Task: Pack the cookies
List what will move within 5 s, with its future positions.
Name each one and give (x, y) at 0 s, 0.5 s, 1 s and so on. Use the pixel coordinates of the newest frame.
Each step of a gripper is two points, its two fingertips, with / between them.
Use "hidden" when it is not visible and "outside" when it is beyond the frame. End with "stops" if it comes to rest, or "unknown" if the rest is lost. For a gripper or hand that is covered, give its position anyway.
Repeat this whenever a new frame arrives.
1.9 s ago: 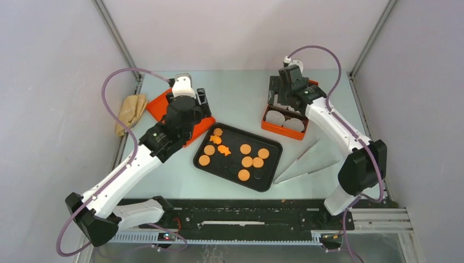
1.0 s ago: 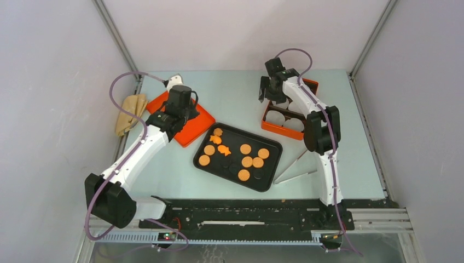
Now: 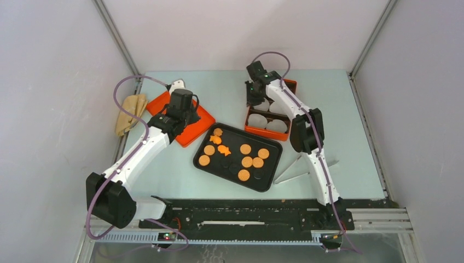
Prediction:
orange box with paper cups: (271, 109) (272, 108) (272, 106) (266, 106) (248, 99) (244, 97) (244, 97) (240, 107) (232, 120) (228, 126) (228, 125)
flat orange lid: (181, 116) (181, 116) (181, 116) (181, 116) (181, 116) (181, 116) (181, 116) (179, 117) (171, 124) (167, 126) (167, 126)
black baking tray: (238, 157) (238, 157) (238, 157) (238, 157) (237, 158) (237, 158) (237, 158) (234, 165) (234, 179) (234, 185) (234, 185)
round orange cookie: (263, 153) (263, 153) (263, 153) (263, 153) (263, 154) (263, 155) (263, 155) (258, 156) (253, 162) stops
round orange cookie: (245, 149) (245, 149) (245, 149) (245, 149) (245, 150) (245, 150) (245, 150) (240, 156) (235, 168) (233, 173) (233, 173)
round orange cookie: (258, 162) (258, 162) (258, 162) (258, 162) (258, 163) (257, 163) (257, 163) (256, 166) (254, 173) stops
round orange cookie: (247, 161) (247, 161) (247, 161) (247, 161) (247, 162) (246, 163) (246, 163) (245, 168) (245, 178) (245, 182) (245, 182)
round orange cookie: (244, 175) (244, 175) (244, 175) (244, 175) (243, 176) (243, 176) (243, 176) (246, 182) (250, 191) (252, 195) (252, 195)
round orange cookie: (210, 150) (210, 150) (210, 150) (210, 150) (209, 150) (209, 150) (209, 150) (204, 166) (203, 189) (204, 198) (204, 198)
round orange cookie: (204, 160) (204, 160) (204, 160) (204, 160) (204, 160) (204, 161) (204, 161) (202, 177) (206, 201) (208, 211) (208, 211)
golden swirl cookie: (218, 131) (218, 131) (218, 131) (218, 131) (218, 132) (218, 132) (218, 132) (208, 145) (200, 167) (197, 177) (197, 177)
orange fish-shaped cookie: (215, 139) (215, 139) (215, 139) (215, 139) (215, 140) (215, 140) (215, 140) (208, 153) (202, 175) (201, 185) (201, 185)
orange fish-shaped cookie: (224, 150) (224, 150) (224, 150) (224, 150) (224, 150) (224, 150) (224, 150) (219, 162) (217, 180) (217, 188) (217, 188)
dark sandwich cookie: (258, 174) (258, 174) (258, 174) (258, 174) (258, 175) (257, 176) (257, 176) (259, 178) (262, 183) stops
dark sandwich cookie: (233, 168) (233, 168) (233, 168) (233, 168) (233, 169) (233, 169) (233, 169) (234, 178) (238, 191) (240, 196) (240, 196)
robot's left gripper: (194, 114)/(195, 114) (195, 115)/(196, 115) (203, 116)/(204, 116) (208, 119)/(209, 119) (205, 117)/(207, 116) (205, 117)/(206, 116) (203, 121)/(204, 121) (203, 122)/(204, 122) (201, 123)/(202, 123) (214, 139)/(214, 139) (216, 165)/(216, 165)
robot's right gripper: (248, 106)/(250, 106) (237, 125)/(240, 124) (267, 96)/(272, 96) (293, 124)/(298, 125) (248, 128)/(252, 128) (255, 96)/(258, 96) (267, 96)/(270, 97) (266, 113)/(270, 113) (250, 129)/(257, 129) (255, 124)/(268, 124) (264, 138)/(278, 137)

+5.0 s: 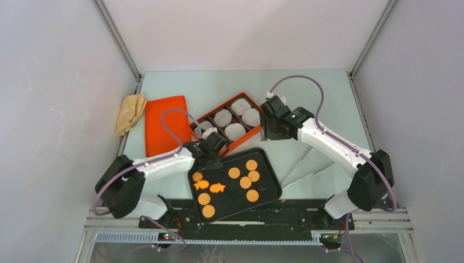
orange box with paper cups: (228, 125) (228, 119) (227, 119) (227, 119) (227, 119) (227, 119) (227, 119) (226, 118) (223, 108) stops
black baking tray: (234, 185) (233, 175) (233, 174) (233, 173) (233, 173) (233, 173) (233, 173) (231, 169) (227, 162) stops
metal tongs: (304, 169) (304, 169) (304, 169) (302, 166) (296, 154) (291, 141) (291, 137) (291, 137) (290, 137) (290, 136) (288, 132)
round orange cookie: (252, 165) (251, 158) (250, 156) (250, 155) (250, 155) (250, 155) (250, 155) (246, 149) (237, 140) stops
round orange cookie: (233, 173) (233, 164) (233, 162) (233, 161) (233, 161) (233, 161) (233, 161) (230, 157) (224, 151) stops
round orange cookie: (254, 176) (253, 169) (252, 167) (252, 166) (252, 166) (252, 166) (252, 166) (249, 159) (242, 148) stops
round orange cookie: (245, 182) (244, 174) (244, 173) (244, 171) (244, 171) (244, 171) (244, 171) (241, 165) (237, 156) stops
round orange cookie: (252, 195) (249, 188) (249, 186) (249, 185) (249, 185) (249, 185) (249, 185) (249, 177) (247, 165) stops
round orange cookie: (204, 198) (202, 188) (202, 186) (202, 185) (202, 185) (202, 185) (202, 185) (203, 184) stops
round orange cookie: (208, 211) (206, 200) (206, 198) (206, 197) (206, 197) (206, 197) (206, 197) (209, 195) (212, 191) stops
golden swirl cookie: (197, 177) (197, 166) (197, 165) (197, 164) (197, 164) (197, 164) (197, 164) (194, 164) (191, 165) stops
orange fish-shaped cookie: (201, 185) (201, 174) (201, 173) stops
orange fish-shaped cookie: (217, 188) (216, 178) (216, 177) (215, 176) (215, 176) (215, 176) (215, 176) (215, 173) (213, 169) stops
dark sandwich cookie: (263, 186) (261, 178) (260, 176) (260, 175) (260, 175) (260, 175) (260, 175) (258, 167) (252, 154) stops
dark sandwich cookie: (240, 196) (238, 188) (237, 186) (237, 185) (237, 185) (237, 185) (237, 185) (237, 179) (236, 170) stops
robot's left gripper: (216, 165)/(216, 165) (227, 154)/(227, 154) (226, 151)/(226, 151) (227, 142)/(227, 142) (221, 139)/(221, 139) (222, 142)/(222, 142) (229, 151)/(229, 151) (237, 143)/(237, 143) (226, 134)/(226, 134) (230, 138)/(230, 138) (231, 138)/(231, 138)
robot's right gripper: (264, 138)/(277, 137) (272, 149)/(288, 149) (292, 170)/(307, 174) (287, 163)/(295, 166) (287, 143)/(296, 143) (285, 126)/(294, 124) (286, 113)/(298, 112) (290, 134)/(303, 137) (286, 147)/(298, 151) (288, 147)/(300, 152) (292, 129)/(303, 131)

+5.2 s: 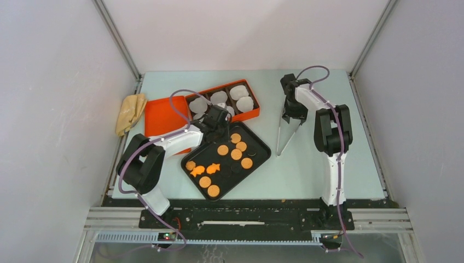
metal tongs: (286, 130) (286, 129) (285, 129) (284, 129) (286, 128) (288, 130) (286, 134) (284, 137) (280, 128) (271, 132) (272, 129)
robot's left gripper: (230, 139)/(230, 139) (230, 140)/(230, 140) (228, 134)/(228, 134) (223, 135)/(223, 135) (222, 140)/(222, 140) (222, 142)/(222, 142) (224, 146)/(224, 146) (232, 127)/(232, 127) (250, 113)/(250, 113) (264, 102)/(264, 102) (263, 116)/(263, 116)
robot's right gripper: (290, 122)/(301, 124) (286, 119)/(301, 122) (272, 137)/(290, 141) (276, 134)/(293, 138) (285, 130)/(297, 130) (283, 132)/(295, 130) (278, 140)/(292, 140) (282, 142)/(288, 142) (276, 132)/(281, 132) (262, 138)/(267, 137) (265, 132)/(269, 131)

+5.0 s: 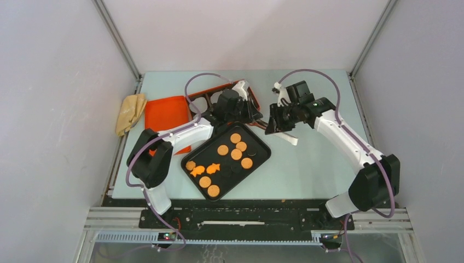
metal tongs: (272, 129) (271, 134) (264, 144) (256, 150) (252, 150) (250, 143) (249, 118) (247, 106) (244, 103) (244, 104) (250, 105)
round orange cookie: (235, 138) (235, 138) (235, 138) (235, 138) (235, 137) (234, 126) (236, 98) (239, 91) stops
robot's left gripper: (262, 116)/(262, 116) (245, 114)/(245, 114) (219, 122)/(219, 122) (216, 125)/(216, 125) (214, 126)/(214, 126) (213, 126)/(213, 126) (210, 126)/(210, 126) (206, 127)/(206, 127) (205, 127)/(205, 127) (201, 130)/(201, 130) (201, 131)/(202, 130)
robot's right gripper: (267, 132)/(271, 131) (267, 136)/(273, 134) (259, 148)/(267, 144) (251, 153)/(261, 148) (247, 156)/(257, 151) (246, 148)/(251, 145) (247, 114)/(254, 112) (246, 107)/(252, 106) (244, 105)/(250, 104) (243, 107)/(251, 104) (249, 105)/(258, 103)

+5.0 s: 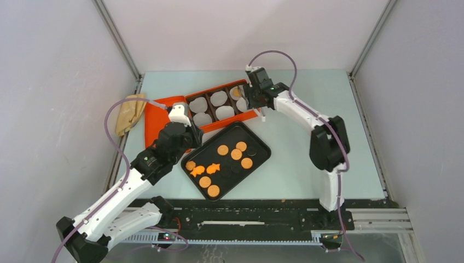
metal tongs: (251, 102) (244, 148) (241, 162) (240, 164) (248, 132) (252, 117) (253, 118) (254, 117) (256, 125) (255, 143) (254, 162)
round orange cookie: (223, 150) (223, 150) (223, 150) (223, 148) (235, 112) (243, 99) (244, 104) stops
robot's right gripper: (248, 105)/(257, 103) (238, 148)/(247, 143) (236, 164)/(245, 158) (237, 167)/(243, 164) (239, 134)/(246, 131) (251, 120)/(258, 119) (252, 119)/(259, 117) (249, 118)/(259, 116) (242, 127)/(252, 123) (253, 165)/(262, 160) (249, 168)/(259, 164)

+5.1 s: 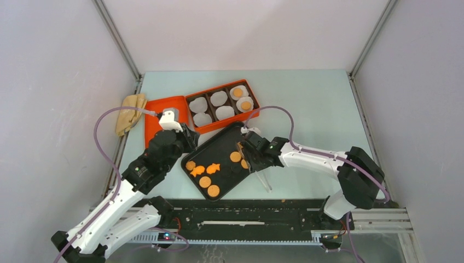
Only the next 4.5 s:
metal tongs: (254, 166) (236, 141) (225, 122) (226, 111) (229, 109) (238, 120) (258, 160) (265, 166) (259, 165) (241, 139)
round orange cookie: (241, 146) (223, 124) (213, 108) (217, 101) stops
robot's left gripper: (195, 133)/(198, 133) (194, 133)/(197, 132) (187, 133)/(191, 133) (185, 134)/(188, 134) (185, 135)/(191, 134) (185, 134)/(191, 133) (189, 133)/(196, 132) (190, 133)/(197, 132) (190, 132)/(196, 131) (186, 132)/(192, 131)
robot's right gripper: (251, 169)/(259, 166) (236, 147)/(244, 144) (222, 117)/(230, 115) (224, 106)/(231, 104) (222, 109)/(232, 106) (233, 121)/(243, 118) (255, 162)/(266, 158) (260, 168)/(271, 165) (260, 173)/(269, 170) (235, 135)/(243, 133)

